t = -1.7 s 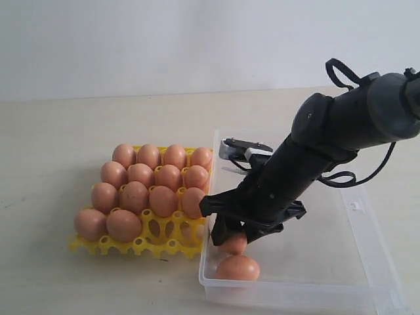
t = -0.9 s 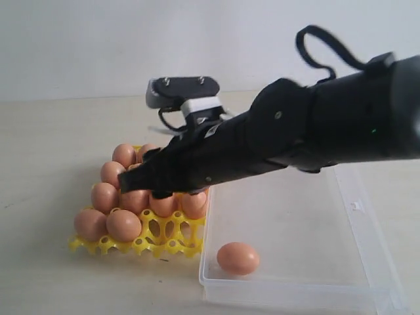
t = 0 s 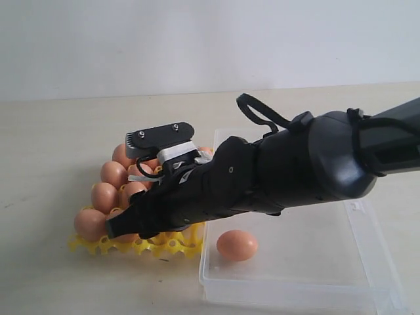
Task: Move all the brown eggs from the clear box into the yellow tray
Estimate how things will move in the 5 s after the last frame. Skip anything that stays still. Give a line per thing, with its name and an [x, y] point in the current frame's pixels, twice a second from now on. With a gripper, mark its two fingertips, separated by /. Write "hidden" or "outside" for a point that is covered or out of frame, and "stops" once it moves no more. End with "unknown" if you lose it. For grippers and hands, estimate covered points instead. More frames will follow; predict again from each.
brown egg: [237, 245] [235, 257] [234, 268] [233, 276] [234, 277] [234, 276] [238, 270] [242, 265] hidden hidden hidden
robot's right gripper: [130, 219]/[161, 207] [129, 222]/[162, 210] [126, 213]/[160, 200] [189, 204]/[201, 198] [235, 236]/[262, 219] [231, 273]/[252, 248] [227, 279]/[246, 253] [221, 267]/[240, 243] [220, 263]/[239, 241] [202, 182]/[227, 166] [148, 171]/[180, 161]

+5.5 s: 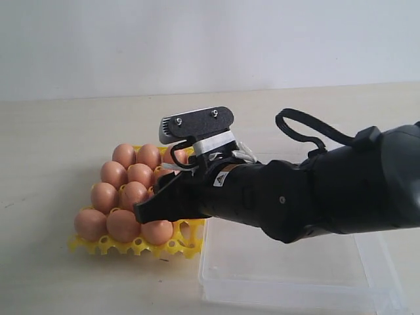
robot's right gripper: [155, 192]/[186, 181] [156, 204]/[187, 193] [156, 203]/[187, 191] [158, 207]/[189, 195] [161, 207]/[191, 194] [159, 191]/[191, 178] [301, 118]/[301, 118] [394, 104]/[394, 104] outside outside outside

